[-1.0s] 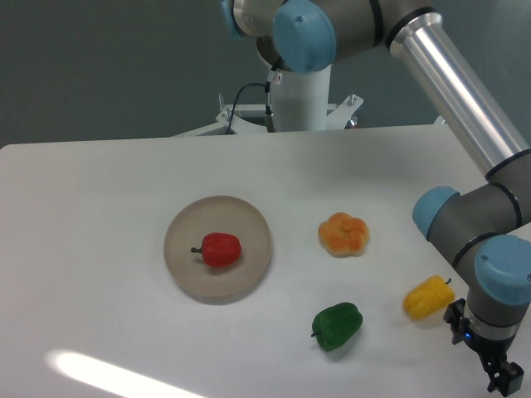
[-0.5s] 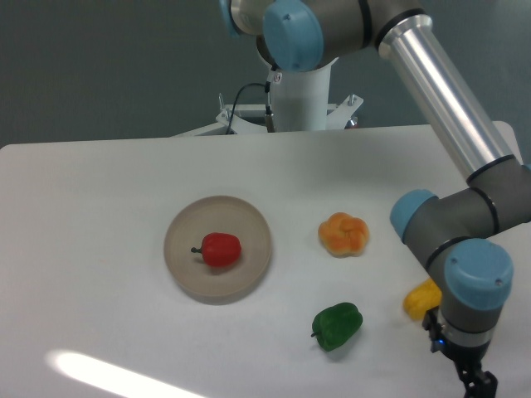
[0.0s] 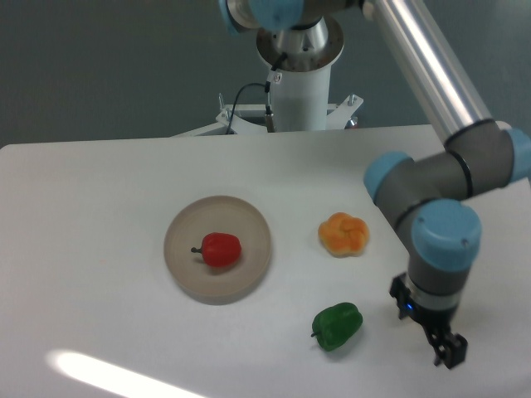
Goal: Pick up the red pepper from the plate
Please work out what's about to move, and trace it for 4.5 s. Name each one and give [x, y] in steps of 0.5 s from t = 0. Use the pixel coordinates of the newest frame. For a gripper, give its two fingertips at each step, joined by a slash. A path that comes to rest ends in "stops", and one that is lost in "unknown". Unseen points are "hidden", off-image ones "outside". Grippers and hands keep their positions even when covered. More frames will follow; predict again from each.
black two-finger gripper: [452, 365]/[428, 330] [360, 298]/[339, 265] [301, 279]/[285, 247] [255, 265]/[242, 233] [239, 263]/[226, 232] [231, 266]/[219, 234] [226, 269]/[215, 238] [223, 271]/[214, 241] [223, 268]/[215, 244] [229, 268]/[221, 245]

